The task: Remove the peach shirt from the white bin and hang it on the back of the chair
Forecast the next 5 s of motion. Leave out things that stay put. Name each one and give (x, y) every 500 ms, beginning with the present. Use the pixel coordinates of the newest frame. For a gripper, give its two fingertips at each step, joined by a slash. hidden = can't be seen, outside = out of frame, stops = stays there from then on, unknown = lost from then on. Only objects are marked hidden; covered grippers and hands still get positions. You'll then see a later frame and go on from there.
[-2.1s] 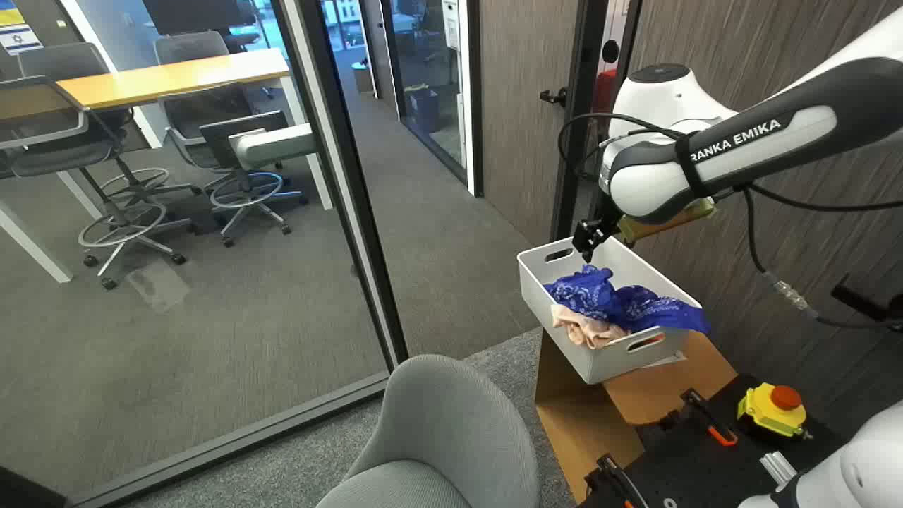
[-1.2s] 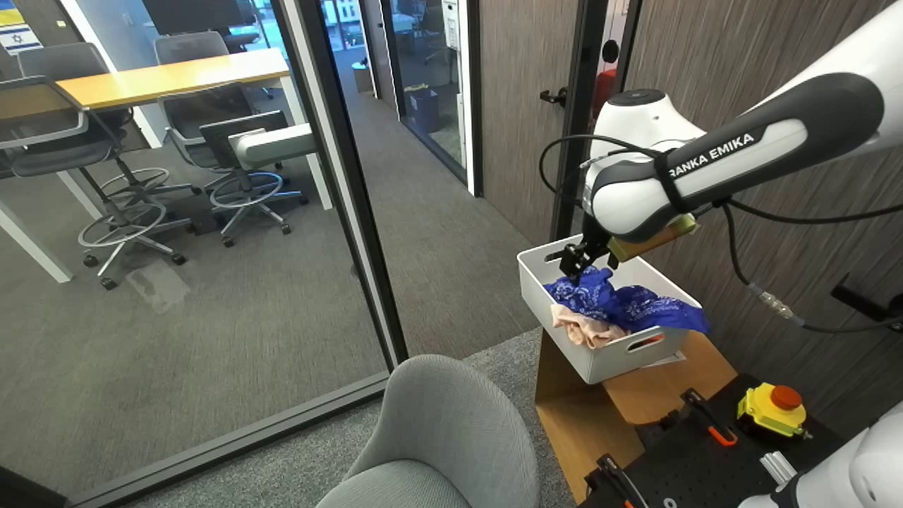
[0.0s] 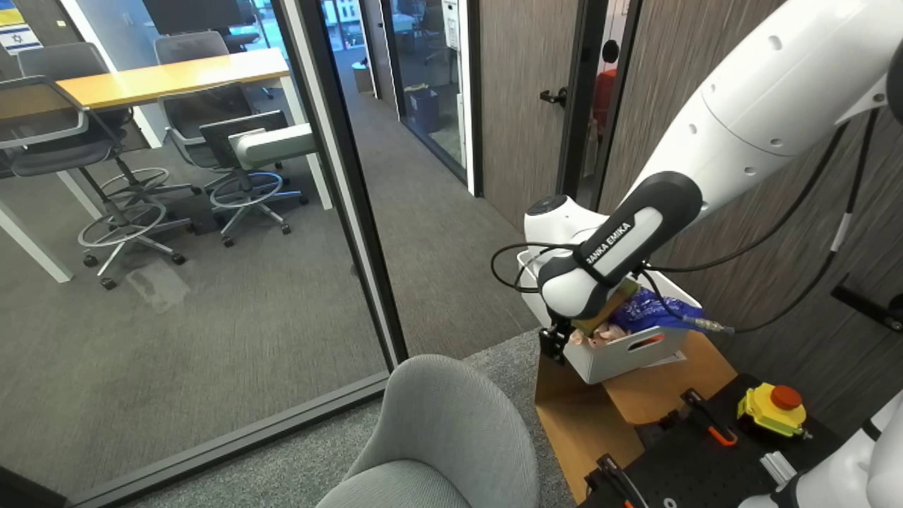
gripper: (587, 336)/(562, 362) (581, 336)/(558, 366) (596, 318)/(574, 351) (597, 316)/(575, 347) (591, 315)/(567, 344) (589, 315)/(565, 344) (589, 316)/(565, 345) (588, 319)/(567, 344) (582, 329)/(574, 338) (580, 331)/(578, 333) (573, 318)/(570, 320)

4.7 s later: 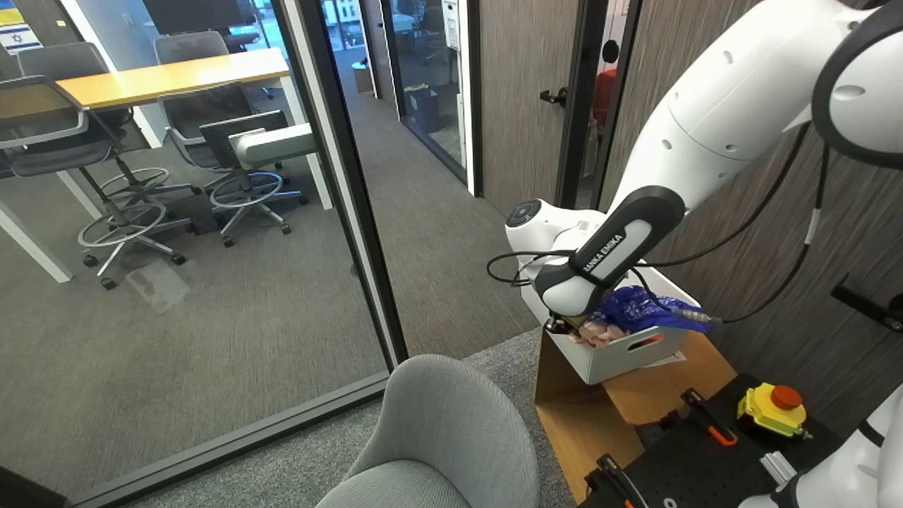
peach shirt: (590, 326) (584, 314) (577, 281) (557, 261) (537, 241) (519, 224) (513, 217) (506, 210) (500, 241) (495, 281) (483, 313)
blue patterned bandana: (621, 301) (621, 300) (598, 291) (593, 290) (587, 289) (582, 288) (578, 286) (574, 284) stops
gripper: (580, 330)/(578, 333) (576, 301)/(574, 303) (586, 247)/(583, 249) (585, 208)/(582, 210) (572, 183)/(569, 185) (524, 158)/(521, 160) (511, 115)/(508, 117) (518, 109)/(515, 111) (528, 170)/(526, 172) (521, 227)/(519, 229) (483, 269)/(482, 271)

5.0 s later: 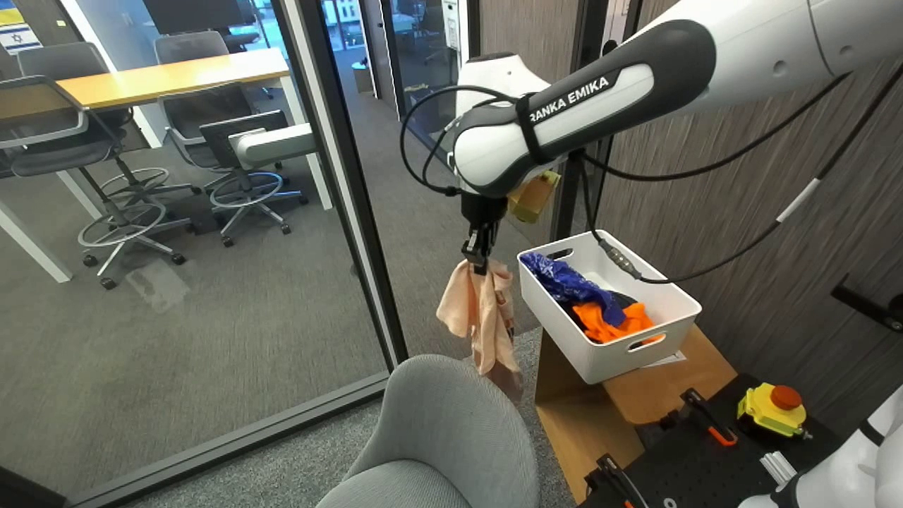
peach shirt: (483, 313) (444, 341) (436, 384) (440, 398) (442, 407) stops
gripper: (483, 269)/(482, 271) (440, 303)/(440, 306) (416, 374)/(416, 377) (409, 436)/(409, 439) (414, 464)/(414, 467) (406, 448)/(407, 461) (413, 408)/(415, 436) (445, 351)/(446, 378) (490, 320)/(479, 349) (555, 302)/(533, 331) (632, 297)/(602, 324)

